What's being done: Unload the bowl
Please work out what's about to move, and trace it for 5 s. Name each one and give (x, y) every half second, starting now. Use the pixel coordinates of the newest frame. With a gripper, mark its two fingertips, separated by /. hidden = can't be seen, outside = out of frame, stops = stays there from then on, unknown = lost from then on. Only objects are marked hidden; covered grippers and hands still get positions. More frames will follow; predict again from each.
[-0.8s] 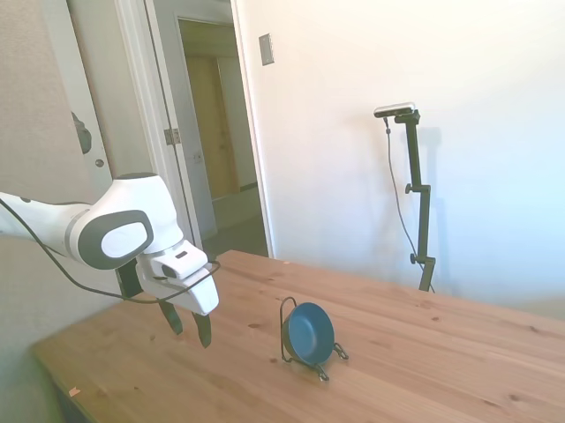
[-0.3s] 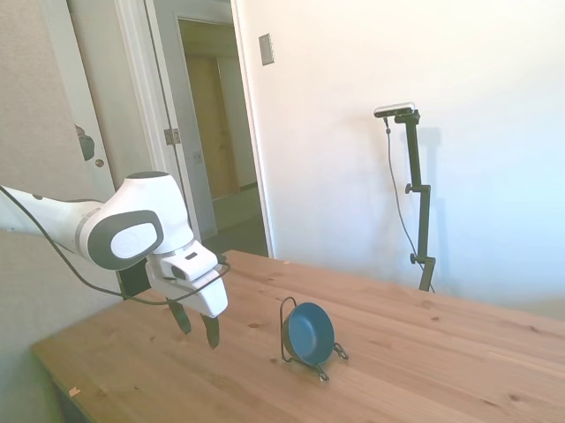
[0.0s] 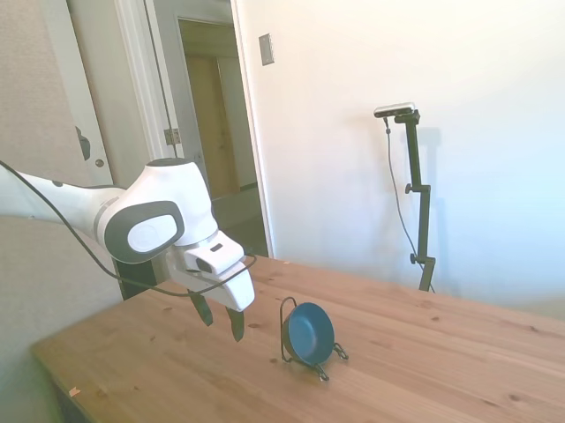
blue bowl: (308, 334) (308, 334) (308, 334) (308, 334) (308, 334) (308, 334) (309, 335) (308, 329) (296, 313) (244, 318) (207, 344)
gripper: (236, 336)/(210, 322) (281, 328)/(246, 319) (303, 324)/(265, 317) (297, 330)/(259, 322) (298, 334)/(260, 329) (292, 334)/(270, 331) (291, 335)/(284, 334) (284, 327)/(284, 327) (272, 307)/(272, 307) (211, 310)/(211, 310) (179, 348)/(179, 348)

